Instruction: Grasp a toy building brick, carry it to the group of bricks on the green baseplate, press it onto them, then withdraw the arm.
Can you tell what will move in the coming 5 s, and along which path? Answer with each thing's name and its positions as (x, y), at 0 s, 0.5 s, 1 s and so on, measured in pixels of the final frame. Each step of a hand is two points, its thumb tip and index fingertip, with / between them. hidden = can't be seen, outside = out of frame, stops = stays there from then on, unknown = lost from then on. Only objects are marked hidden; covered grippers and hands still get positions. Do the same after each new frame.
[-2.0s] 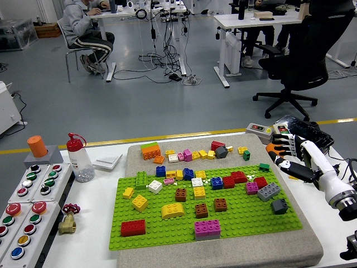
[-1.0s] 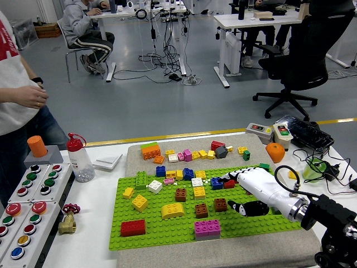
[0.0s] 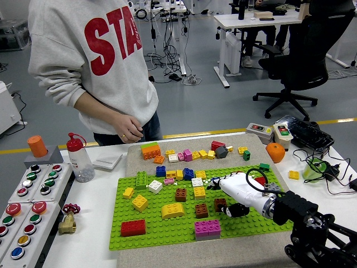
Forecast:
brown square toy brick: (220, 205) (220, 205) (220, 205) (220, 205) (220, 205) (220, 204) (219, 198) (218, 202) (207, 221) stops
white and black robot hand: (219, 207)/(208, 188) (225, 208)/(214, 192) (227, 210)/(215, 194) (224, 211)/(214, 195) (224, 211)/(215, 196) (224, 209)/(217, 197) (223, 204)/(216, 191) (222, 207)/(215, 194) (213, 227)/(204, 213) (213, 228)/(205, 214) (214, 227)/(208, 212)
human hand with ring on the left: (142, 130)/(143, 136) (160, 133)/(160, 139) (155, 136)/(155, 141) (143, 136)/(142, 140) (136, 126)/(139, 132) (143, 123)/(147, 127) (157, 121)/(162, 125) (157, 124)/(161, 128) stops

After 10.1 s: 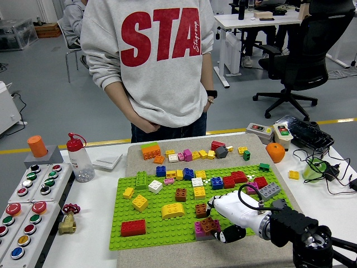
white and black robot hand: (212, 232)/(208, 215) (210, 232)/(206, 216) (208, 233)/(204, 216) (207, 232)/(202, 215) (208, 232)/(203, 215) (205, 233)/(199, 214) (204, 230)/(195, 204) (205, 224)/(196, 199) (206, 229)/(200, 214) (206, 237)/(201, 222) (206, 236)/(201, 223)

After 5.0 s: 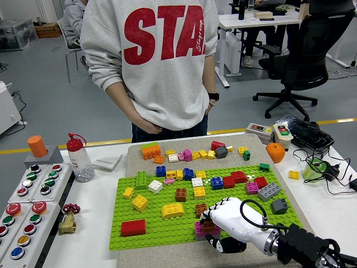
white and black robot hand: (206, 236)/(201, 223) (208, 235)/(202, 223) (208, 237)/(202, 224) (207, 239)/(201, 226) (202, 231)/(197, 218) (209, 199)/(204, 185) (240, 166)/(233, 152) (262, 162)/(252, 152) (275, 171)/(260, 163) (275, 182)/(257, 174) (270, 186)/(254, 175)
human hand with ring on the left: (158, 126)/(162, 130) (153, 54)/(166, 63) outside outside outside outside (124, 2)/(117, 1) (69, 43)/(64, 41) outside outside outside

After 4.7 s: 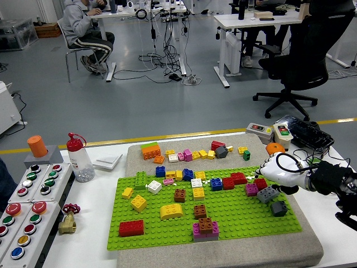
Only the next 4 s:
white and black robot hand: (272, 186)/(255, 176) (268, 186)/(252, 174) (262, 185)/(248, 170) (265, 165)/(260, 154) (282, 149)/(273, 143) (297, 138)/(281, 137) (304, 133)/(286, 135) (308, 128)/(290, 130) (311, 123)/(293, 126)

